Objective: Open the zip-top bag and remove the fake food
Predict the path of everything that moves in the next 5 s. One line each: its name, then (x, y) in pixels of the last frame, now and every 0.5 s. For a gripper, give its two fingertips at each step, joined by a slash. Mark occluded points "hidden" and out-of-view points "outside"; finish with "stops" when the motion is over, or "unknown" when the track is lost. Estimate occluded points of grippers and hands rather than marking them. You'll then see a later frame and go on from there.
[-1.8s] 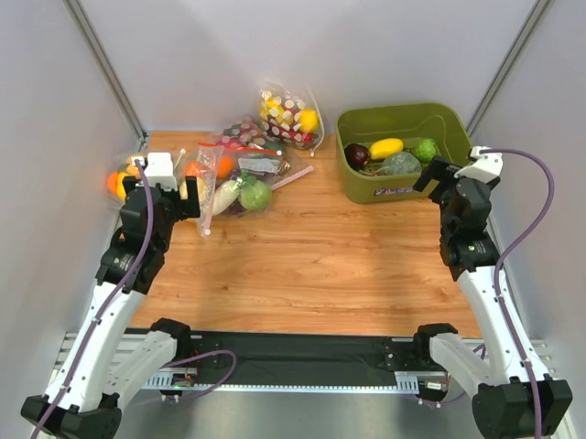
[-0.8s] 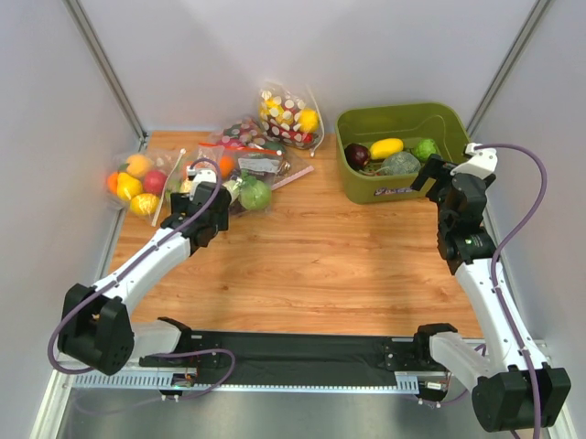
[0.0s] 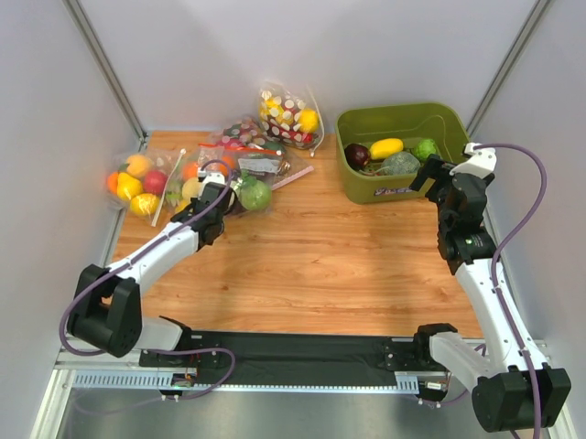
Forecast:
clear zip-top bag with pink zipper: (193, 188) (196, 220) (229, 230) (265, 239) (270, 244) (271, 249) (278, 247) (288, 243) (293, 236) stops
pale yellow fake pear: (192, 189) hidden hidden (278, 233) (283, 243) (282, 244) (286, 240) (293, 234) (297, 229) (299, 228) (303, 229)
robot's left gripper: (204, 222)/(204, 222) (211, 202)/(211, 202) (239, 216)/(239, 216) (268, 232)/(268, 232) (274, 250)/(274, 250) (275, 257)/(275, 257) (264, 232)/(272, 253) (254, 210)/(272, 234) (266, 207)/(283, 229) (278, 220)/(278, 220) (283, 217)/(283, 217)
robot's right gripper: (421, 168)/(456, 179) (412, 168)/(446, 176) (355, 184)/(384, 170) (313, 212)/(330, 178) (287, 246)/(296, 208) (281, 231)/(288, 205) (289, 219)/(289, 219) (300, 210)/(300, 210) (303, 207)/(303, 207) (307, 207)/(307, 207) (309, 223)/(317, 201)

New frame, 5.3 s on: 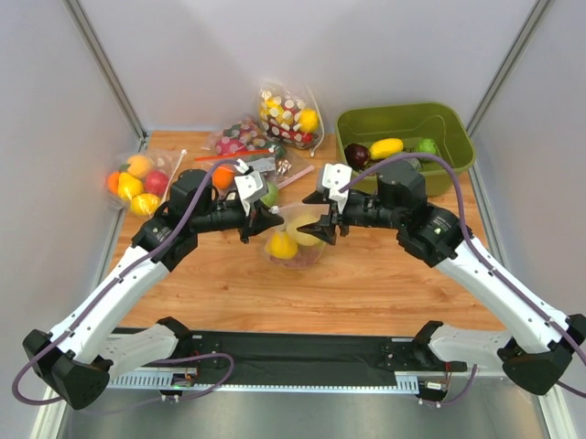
clear zip-top bag with pink zipper: (295, 237) (293, 243) (294, 247) (294, 251) (294, 250) (293, 247) (292, 244) (286, 237) (275, 229) (264, 221) (257, 216)
pale yellow fake pear: (305, 230) (301, 238) (299, 245) (297, 252) (295, 251) (293, 248) (289, 245) (281, 239) (269, 231) (257, 224) (249, 219)
fake orange: hidden hidden hidden hidden hidden hidden hidden (292, 241) (285, 235) (275, 228) (268, 224)
robot's left gripper: (284, 220)/(284, 220) (281, 231)/(281, 231) (280, 235)/(280, 235) (278, 234)/(278, 234) (277, 235)/(277, 235) (274, 228)/(274, 228) (269, 222)/(269, 222) (259, 211)/(259, 211) (239, 194)/(239, 194) (221, 188)/(221, 188) (212, 185)/(212, 185)
robot's right gripper: (297, 227)/(301, 202) (279, 221)/(280, 205) (269, 225)/(269, 212) (270, 231)/(270, 220) (268, 228)/(268, 226) (268, 224)/(269, 222) (273, 217)/(273, 215) (286, 210)/(287, 209) (297, 206)/(298, 205) (303, 205)/(303, 203) (305, 203)/(305, 202)

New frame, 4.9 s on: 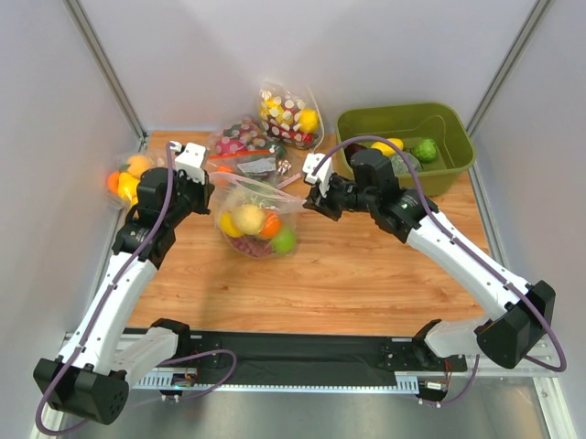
clear zip-top bag with pink zipper: (256, 216) (261, 219) (267, 223) (270, 225) (272, 226) (273, 226) (275, 226) (284, 220) (294, 213) (303, 211) (307, 217)
pale yellow fake pear: (248, 219) (253, 222) (257, 225) (260, 227) (263, 229) (265, 229) (266, 229) (276, 227) (286, 226) (293, 224) (292, 227)
fake orange: (267, 224) (270, 226) (273, 229) (276, 230) (277, 230) (279, 229) (281, 229) (291, 224) (302, 219) (310, 216) (310, 221)
robot's left gripper: (212, 185)/(212, 185) (218, 186)/(218, 186) (242, 194)/(242, 194) (244, 195)/(244, 195) (246, 197)/(246, 197) (248, 198)/(248, 198) (248, 199)/(248, 199) (253, 202)/(253, 202) (238, 189)/(250, 200) (262, 192)/(276, 200) (280, 198)/(297, 201)
robot's right gripper: (304, 203)/(305, 202) (305, 215)/(312, 195) (289, 203)/(299, 177) (278, 214)/(285, 189) (275, 209)/(282, 188) (276, 205)/(284, 184) (281, 199)/(289, 178) (278, 198)/(283, 188) (287, 179)/(287, 179) (303, 173)/(303, 173) (303, 192)/(303, 192)

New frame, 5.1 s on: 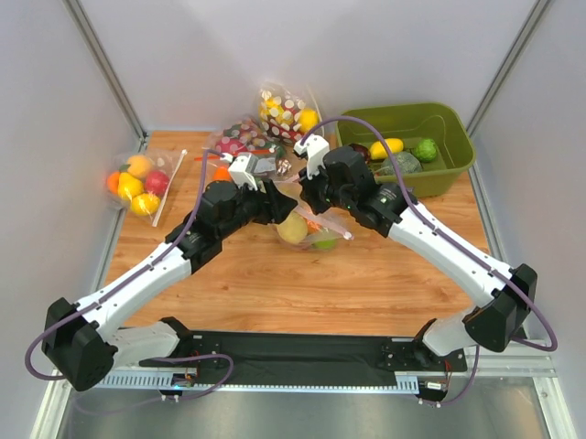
clear zip-top bag with pink zipper: (308, 218) (305, 221) (303, 220) (305, 224) (304, 226) (304, 229) (301, 236) (295, 248) (292, 248) (292, 248) (301, 253)
pale yellow fake pear: (292, 228) (290, 233) (292, 238) (297, 246) (297, 248) (297, 250) (295, 255) (291, 265) (286, 267) (284, 266) (289, 257)
fake orange: (310, 221) hidden (309, 221) (309, 224) (309, 226) (309, 228) (308, 229) hidden hidden (288, 229) (289, 237)
robot's left gripper: (279, 198)/(296, 201) (286, 202)/(288, 202) (280, 213)/(280, 213) (285, 221)/(285, 221) (288, 221)/(288, 221) (283, 222)/(283, 222) (282, 234)/(282, 234) (276, 250)/(276, 250) (272, 264)/(272, 264) (274, 262)/(274, 262) (268, 253)/(268, 253)
robot's right gripper: (301, 196)/(301, 196) (292, 211)/(292, 211) (323, 186)/(323, 186) (335, 181)/(335, 181) (322, 185)/(337, 171) (285, 215)/(291, 204) (284, 234)/(294, 224) (283, 269)/(296, 254) (271, 274)/(288, 251) (272, 271)/(284, 254) (281, 266)/(294, 247)

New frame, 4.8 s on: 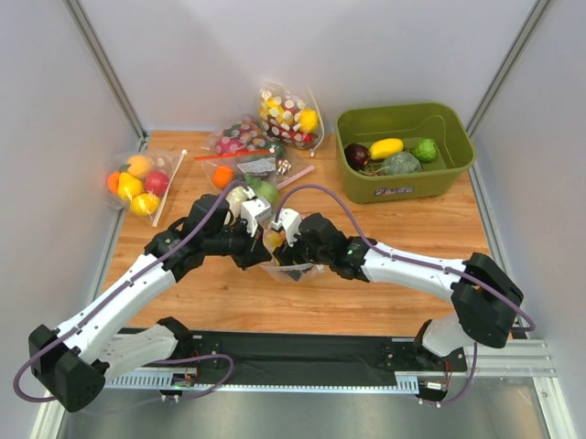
clear zip-top bag with pink zipper: (296, 251) (309, 256) (315, 257) (312, 257) (310, 258) (310, 258) (310, 258) (310, 258) (309, 252) stops
pale yellow fake pear: (287, 262) (292, 251) (304, 225) (319, 188) (340, 152) (362, 154) hidden (361, 177) hidden hidden (360, 177)
fake orange: (289, 237) hidden (328, 259) (327, 260) (327, 261) (327, 261) (327, 261) (327, 261) (323, 259) stops
green plastic bin: (404, 152) (404, 152) (404, 152) (404, 152) (404, 152) (404, 152) (400, 156) (396, 163) stops
robot's left gripper: (271, 257)/(271, 257) (266, 249)/(266, 249) (271, 246)/(271, 246) (266, 247)/(266, 247) (263, 246)/(263, 246) (262, 246)/(262, 246) (262, 247)/(262, 247) (262, 246)/(262, 246) (270, 225)/(270, 225) stops
robot's right gripper: (281, 267)/(294, 249) (287, 264)/(299, 245) (280, 254)/(291, 237) (289, 224)/(299, 207) (331, 151)/(348, 143) (356, 153)/(376, 151) (357, 168)/(376, 166) (351, 177)/(379, 171) (348, 154)/(381, 140) (271, 222)/(285, 195) (260, 250)/(273, 227)

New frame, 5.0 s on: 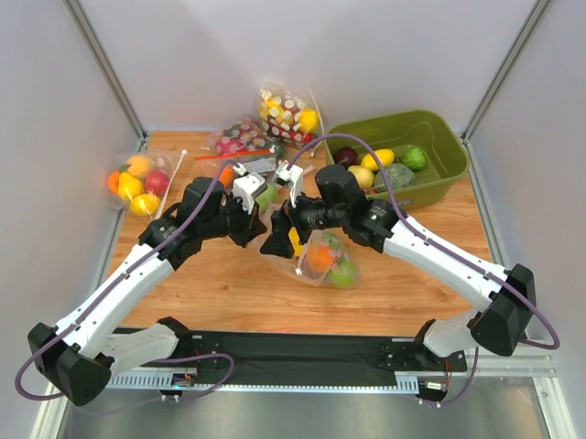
fake orange: (320, 258) (317, 255) (314, 256) (313, 256) (316, 255) (312, 261) (309, 257) (299, 234) (290, 228) (289, 216) (317, 184)
robot's right gripper: (261, 249)/(274, 226) (276, 233)/(299, 218) (282, 248)/(300, 231) (286, 258)/(300, 242) (303, 249)/(321, 232) (301, 263)/(324, 243) (305, 257)/(322, 243) (292, 243)/(307, 229) (282, 232)/(296, 217) (275, 229)/(284, 211) (298, 201)/(309, 183)

